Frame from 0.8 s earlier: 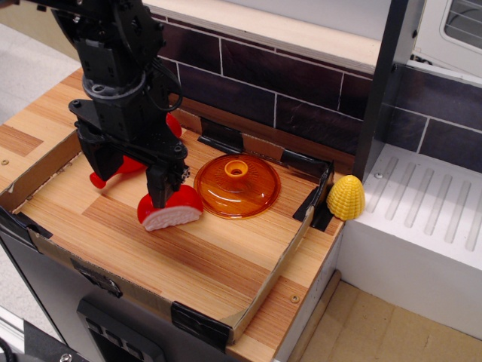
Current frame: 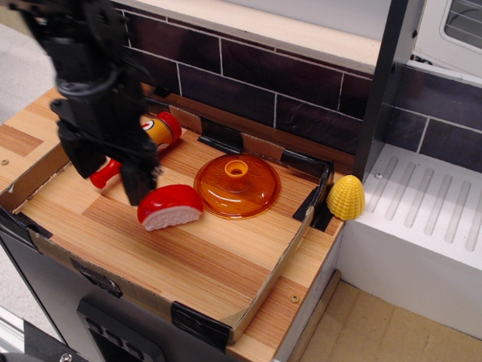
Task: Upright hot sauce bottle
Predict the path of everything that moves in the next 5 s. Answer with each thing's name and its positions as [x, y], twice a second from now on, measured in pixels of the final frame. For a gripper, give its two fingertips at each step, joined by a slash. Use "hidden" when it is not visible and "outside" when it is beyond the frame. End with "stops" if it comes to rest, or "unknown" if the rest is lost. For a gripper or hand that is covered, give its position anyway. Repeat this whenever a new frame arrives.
red hot sauce bottle: [142, 147] [142, 147] [142, 147] [144, 147] [150, 152] [145, 154] [110, 150] [89, 158] [77, 168] [59, 176] [54, 189]
black robot gripper: [85, 176]/[136, 204] [75, 168]/[123, 194] [74, 170]/[119, 197] [88, 186]/[126, 212] [101, 192]/[124, 207] [97, 192]/[116, 203] [54, 176]/[78, 185] [38, 163]/[65, 170] [39, 154]/[68, 161] [25, 156]/[61, 165] [17, 167]/[74, 180]

